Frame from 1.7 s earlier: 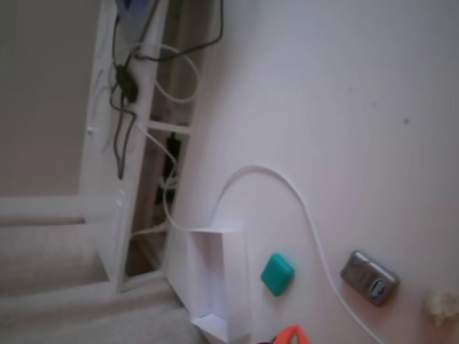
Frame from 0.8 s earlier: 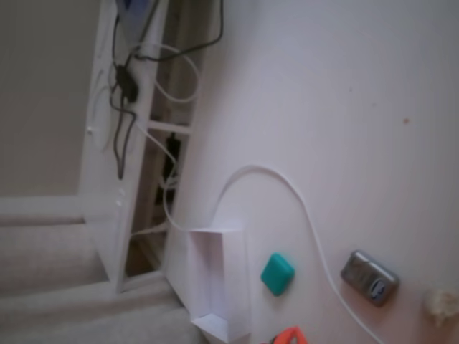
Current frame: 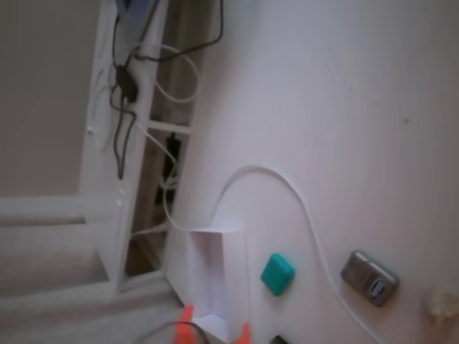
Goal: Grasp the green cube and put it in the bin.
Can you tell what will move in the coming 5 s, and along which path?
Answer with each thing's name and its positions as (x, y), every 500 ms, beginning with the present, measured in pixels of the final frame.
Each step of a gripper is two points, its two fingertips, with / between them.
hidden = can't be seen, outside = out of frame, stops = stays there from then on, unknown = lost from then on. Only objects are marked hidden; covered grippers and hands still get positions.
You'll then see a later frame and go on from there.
green cube: (278, 274) (278, 274) (278, 274) (278, 274) (279, 275) (233, 278) (176, 282) (192, 280) (208, 278) (218, 277) (218, 277)
orange gripper: (190, 306)/(247, 324) (220, 283)/(268, 306) (251, 259)/(289, 288) (261, 256)/(294, 285) (267, 263)/(293, 285) (221, 272)/(248, 284) (162, 279)/(193, 282) (141, 298)/(183, 293) (121, 317)/(173, 304) (138, 329)/(200, 316) (204, 326)/(265, 323)

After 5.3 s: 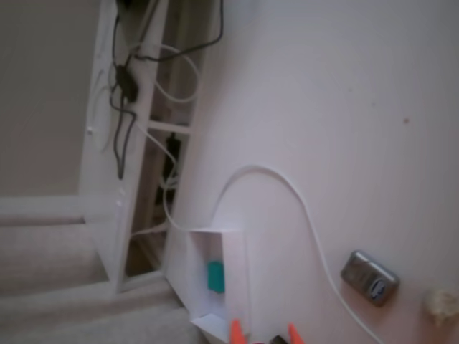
orange gripper: (235, 320)/(291, 325) (273, 319)/(298, 322) (294, 323)/(298, 322) stops

